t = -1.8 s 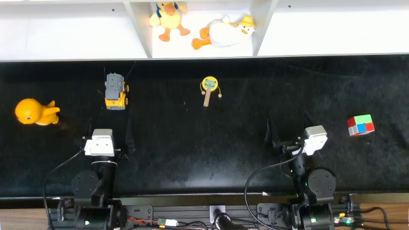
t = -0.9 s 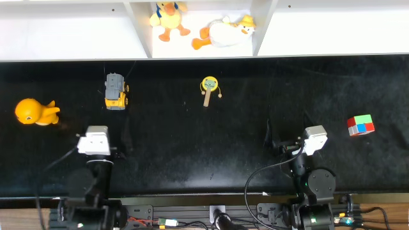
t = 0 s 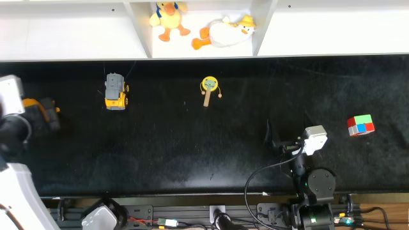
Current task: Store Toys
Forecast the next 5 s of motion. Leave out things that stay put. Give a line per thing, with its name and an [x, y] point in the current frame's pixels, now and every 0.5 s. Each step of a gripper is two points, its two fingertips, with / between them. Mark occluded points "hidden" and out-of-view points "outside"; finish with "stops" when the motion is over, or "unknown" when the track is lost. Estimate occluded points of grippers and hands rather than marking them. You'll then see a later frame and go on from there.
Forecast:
orange toy dinosaur: [37, 112] [37, 112] [37, 112] [37, 112] [38, 112] [39, 105] [36, 70] [37, 48] [37, 41] stops
robot's left gripper: [12, 117]/[52, 105] outside/[24, 113] [1, 118]/[38, 111] [14, 112]/[48, 107] [15, 118]/[49, 112] [29, 112]/[32, 111] [29, 74]/[32, 73] [23, 49]/[26, 48] [34, 48]/[37, 47] [29, 48]/[31, 47] [29, 46]/[32, 45]

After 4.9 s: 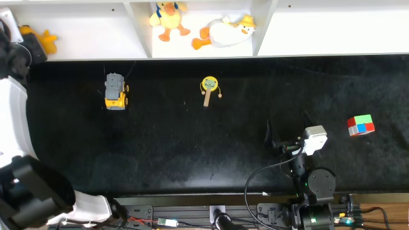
robot's left gripper: [26, 44]/[29, 43] [28, 44]/[31, 43] [28, 40]/[31, 38] [29, 37]/[32, 35] [13, 38]/[45, 25] [16, 34]/[48, 22] [17, 30]/[48, 18] [17, 25]/[49, 14] [24, 32]/[55, 21] [21, 37]/[53, 26] [15, 27]/[47, 16]

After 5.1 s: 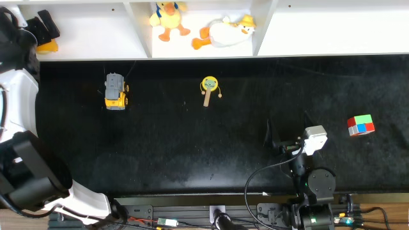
grey and yellow toy truck: [116, 91] [116, 91] [116, 91] [116, 91] [116, 91] [116, 91] [116, 91] [116, 91] [116, 91] [116, 91] [112, 80]
robot's left gripper: [13, 25]/[46, 14] [11, 21]/[44, 10] [12, 23]/[45, 12] [12, 28]/[45, 16] [7, 35]/[40, 23] [25, 68]/[58, 56] [93, 107]/[123, 102] [102, 105]/[132, 102] [100, 102]/[129, 102] [105, 98]/[123, 99] [106, 98]/[120, 99]

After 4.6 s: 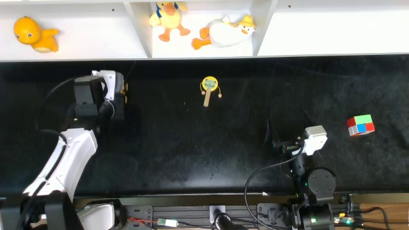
grey and yellow toy truck: [116, 91] [111, 78] [106, 64] [102, 46] [107, 38] stops
robot's left gripper: [106, 97]/[121, 98] [105, 100]/[119, 100] [97, 93]/[111, 93] [93, 54]/[108, 53] [96, 45]/[116, 44] [90, 54]/[122, 54] [80, 98]/[112, 88] [82, 118]/[112, 109] [86, 120]/[121, 118] stops

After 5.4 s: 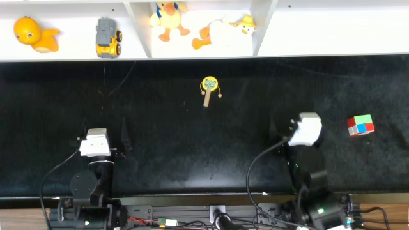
yellow rattle drum: [210, 89] [210, 89] [210, 89] [210, 89] [210, 89] hidden hidden hidden hidden [286, 34] [282, 32]
robot's right gripper: [272, 118]/[306, 117] [235, 118]/[270, 119] [201, 111]/[233, 112] [189, 94]/[218, 93] [193, 104]/[221, 103] [197, 99]/[219, 100] [206, 99]/[208, 99] [225, 101]/[227, 101] [288, 92]/[290, 92] [294, 59]/[296, 59] [282, 43]/[285, 42]

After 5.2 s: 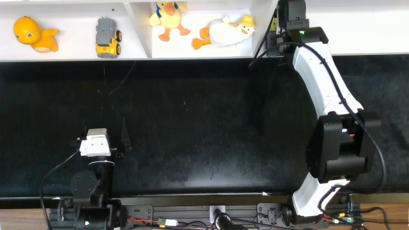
multicoloured puzzle cube: [360, 125] [360, 125] [360, 125] [360, 125] [360, 125] [360, 125] [360, 125] [360, 125] [360, 125] [362, 119] [367, 91]
robot's right gripper: [272, 45]/[295, 41] [273, 67]/[306, 62] [284, 103]/[320, 98] [304, 107]/[341, 106] [356, 147]/[391, 144] [354, 141]/[386, 136] [349, 130]/[380, 126] [348, 128]/[379, 126] [346, 130]/[377, 129] [354, 128]/[370, 127] [347, 118]/[363, 117]

